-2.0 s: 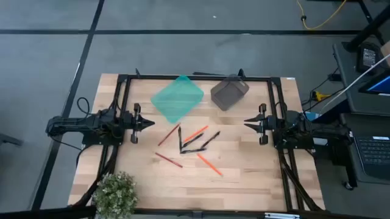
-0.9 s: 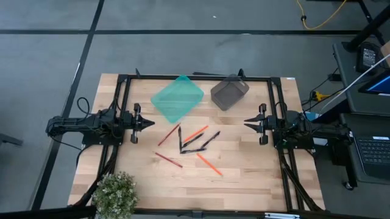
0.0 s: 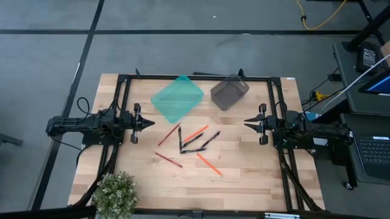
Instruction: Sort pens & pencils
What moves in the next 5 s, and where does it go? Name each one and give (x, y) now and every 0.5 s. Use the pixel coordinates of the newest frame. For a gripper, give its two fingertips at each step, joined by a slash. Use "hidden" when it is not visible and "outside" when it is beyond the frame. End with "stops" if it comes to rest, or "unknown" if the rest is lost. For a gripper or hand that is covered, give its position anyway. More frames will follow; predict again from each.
robot's left gripper: (155, 124)/(155, 124) (155, 124)/(155, 124) (155, 123)/(155, 123) (155, 121)/(155, 121) (155, 121)/(155, 121) (155, 121)/(155, 121) (155, 121)/(155, 121) (156, 119)/(156, 119) (164, 119)/(164, 119) (172, 122)/(172, 122) (174, 125)/(174, 125)
robot's right gripper: (244, 124)/(244, 121) (245, 124)/(245, 121) (245, 124)/(245, 121) (245, 124)/(244, 121) (245, 124)/(244, 121) (245, 124)/(244, 121) (242, 125)/(242, 122) (240, 123)/(240, 120) (227, 120)/(227, 117) (213, 116)/(212, 114) (207, 119)/(206, 116)

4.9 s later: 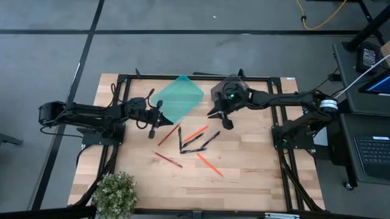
black pen: (211, 139) (211, 139) (211, 139) (211, 139) (211, 139) (211, 139) (211, 139) (211, 139) (210, 139) (210, 135) (211, 129)
robot's left gripper: (174, 124)/(174, 124) (174, 123)/(174, 123) (175, 121)/(175, 125) (179, 126)/(178, 130) (181, 132)/(180, 136) stops
robot's right gripper: (208, 118)/(208, 115) (206, 122)/(205, 119) (209, 126)/(208, 119) (211, 134)/(210, 127) (213, 142)/(211, 136) (211, 143)/(209, 137) (211, 146)/(209, 141) (213, 147)/(212, 143) (211, 145)/(211, 144) (212, 144)/(211, 143) (209, 135)/(209, 134)

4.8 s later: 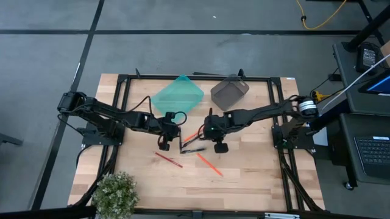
black pen: (210, 133) (213, 125) (217, 117) (221, 107) (227, 96) (229, 91) (230, 90) (231, 92) (232, 94) (229, 95) (228, 97)
robot's right gripper: (209, 140)/(209, 139) (211, 129)/(211, 128) (215, 121)/(215, 120) (219, 106)/(220, 105) (227, 96)/(228, 95) (229, 91)/(229, 90) (230, 89)/(230, 88) (235, 93)/(235, 93) (230, 95)/(230, 94) (228, 96)/(227, 95) (227, 96)/(226, 95)

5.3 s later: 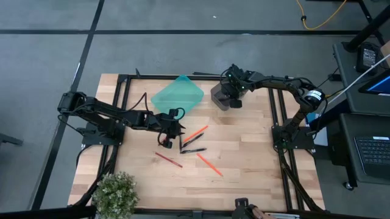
robot's left gripper: (186, 129)/(185, 133) (184, 127)/(183, 131) (176, 122)/(176, 126) (164, 123)/(165, 127) stops
robot's right gripper: (227, 96)/(227, 93) (226, 94)/(226, 91) (221, 101)/(221, 98) (210, 125)/(209, 120) (204, 141)/(203, 136) (197, 152)/(196, 147) (194, 155)/(193, 150) (193, 155)/(192, 150) (192, 154)/(191, 150) (195, 153)/(195, 152) (195, 153)/(195, 152)

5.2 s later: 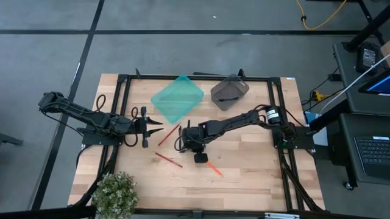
black pen: (193, 151) (192, 148) (193, 143) (197, 136) (203, 129) (212, 120) (220, 111) (226, 102) (231, 94) (235, 86) (233, 85)
robot's right gripper: (194, 152)/(194, 151) (193, 150)/(192, 149) (193, 144)/(192, 143) (197, 138)/(197, 137) (204, 130)/(204, 128) (210, 121)/(210, 120) (216, 112)/(216, 111) (225, 99)/(225, 98) (231, 92)/(232, 91) (232, 86)/(233, 85) (231, 87)/(232, 86)

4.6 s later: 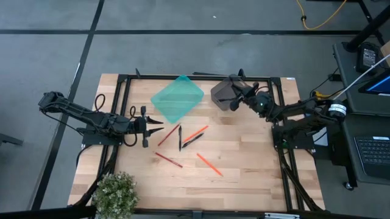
black pen: (235, 86) (232, 85) (235, 82) (234, 87) (230, 91) (227, 93) (225, 95) hidden (224, 96) stops
robot's right gripper: (232, 86)/(232, 85) (231, 88)/(231, 87) (235, 84)/(236, 83) (236, 91)/(236, 90) (231, 96)/(231, 95) (229, 96)/(229, 95) (226, 94)/(226, 90) (221, 96)/(222, 92) (210, 118)/(209, 113) (203, 133)/(202, 128) (193, 142)/(191, 138)

